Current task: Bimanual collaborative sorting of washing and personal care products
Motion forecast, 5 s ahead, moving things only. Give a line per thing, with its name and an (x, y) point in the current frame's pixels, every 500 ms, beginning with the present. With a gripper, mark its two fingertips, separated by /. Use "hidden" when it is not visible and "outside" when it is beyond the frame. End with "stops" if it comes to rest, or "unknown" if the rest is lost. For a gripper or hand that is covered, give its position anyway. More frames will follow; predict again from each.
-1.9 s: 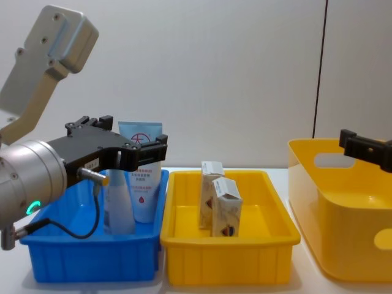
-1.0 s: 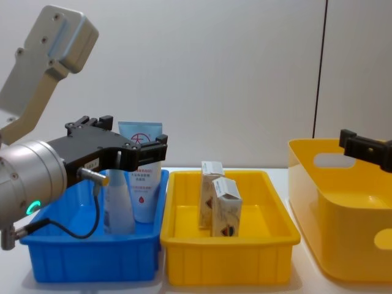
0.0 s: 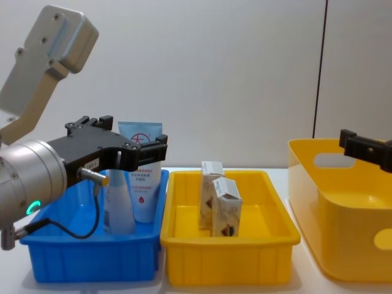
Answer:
right gripper: (343, 138)/(391, 136) (343, 138)/(391, 136) (318, 135)/(375, 130) (271, 133)/(311, 128) (237, 147)/(270, 141) (213, 173)/(242, 164) (205, 191)/(236, 180) (202, 205)/(234, 192) (203, 209)/(233, 196) (209, 209)/(230, 200) (219, 208)/(228, 202)

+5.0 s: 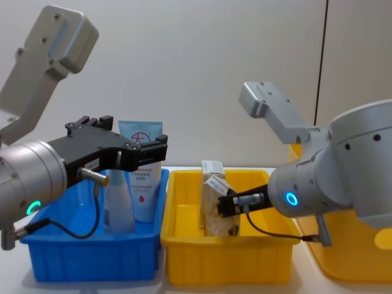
white soap box: (222, 212) (222, 212) (218, 203) (213, 163) (235, 102) (303, 82) (375, 112) (377, 128) (371, 151) (367, 176) (362, 200)
left gripper: (108, 123)/(164, 146) (108, 123)/(164, 146) (108, 123)/(164, 146) (108, 123)/(164, 146) (108, 123)/(164, 146) (108, 123)/(164, 146) (108, 123)/(164, 146) (108, 123)/(164, 146) (105, 127)/(161, 149) (100, 132)/(156, 152) (96, 136)/(152, 155)
right gripper: (219, 208)/(228, 202) (219, 208)/(228, 202) (216, 197)/(226, 191) (214, 156)/(224, 152) (237, 97)/(248, 94) (306, 74)/(316, 72) (378, 99)/(379, 98) (378, 118)/(388, 116) (364, 122)/(384, 118) (351, 122)/(380, 117) (338, 122)/(377, 117)

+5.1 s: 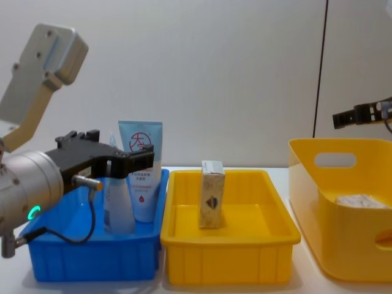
blue and white facial cleanser tube: (117, 189) (117, 189) (117, 189) (116, 188) (109, 187) (106, 187) (106, 186) (108, 170) (110, 128) (124, 73) (160, 31)
left gripper: (95, 137)/(151, 156) (90, 156)/(142, 170) (87, 164)/(137, 176) (87, 166)/(133, 178) (94, 170)/(123, 176) (99, 171)/(118, 175) (101, 170)/(118, 174) (105, 153)/(122, 157) (108, 108)/(126, 113) (122, 48)/(140, 53) (159, 8)/(175, 11)
right gripper: (335, 122)/(376, 116) (335, 122)/(376, 116) (334, 122)/(375, 116) (334, 121)/(375, 116) (334, 121)/(375, 116) (334, 121)/(375, 116) (334, 121)/(375, 116) (334, 121)/(375, 116) (334, 121)/(375, 116) (326, 115)/(367, 109) (303, 98)/(344, 90)

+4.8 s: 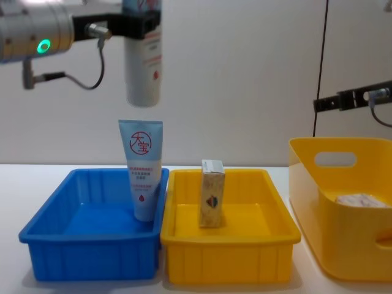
blue and white facial cleanser tube: (143, 42) (185, 15) (208, 11) (221, 12) (217, 23) (208, 30) (202, 31) (198, 31) stops
left gripper: (142, 14)/(159, 18) (183, 0)/(198, 0) (205, 0)/(221, 0) (217, 0)/(233, 0) (217, 0)/(233, 0) (214, 0)/(229, 1) (210, 1)/(225, 2) (207, 1)/(223, 3) (208, 2)/(224, 4) (205, 2)/(227, 4) (197, 2)/(237, 4)
right gripper: (315, 106)/(356, 99) (285, 86)/(325, 75) (261, 90)/(301, 76) (229, 87)/(266, 70) (196, 70)/(231, 54) (182, 55)/(215, 42) (178, 46)/(210, 34) (176, 39)/(205, 29) (176, 38)/(202, 29) stops

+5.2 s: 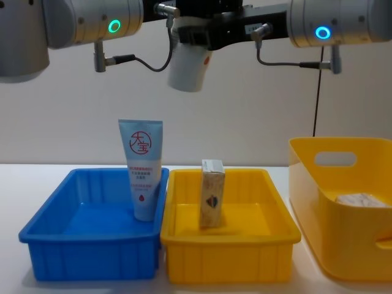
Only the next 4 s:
blue and white facial cleanser tube: (197, 32) (217, 31) (258, 35) (313, 43) (367, 64) (373, 79) (364, 89) (340, 123) (316, 168)
right gripper: (180, 36)/(199, 29) (205, 34)/(220, 28) (250, 35)/(265, 29) (305, 43)/(320, 38) (363, 69)/(378, 63) (369, 83)/(384, 77) (359, 92)/(376, 86) (344, 98)/(371, 89) (336, 102)/(376, 89)

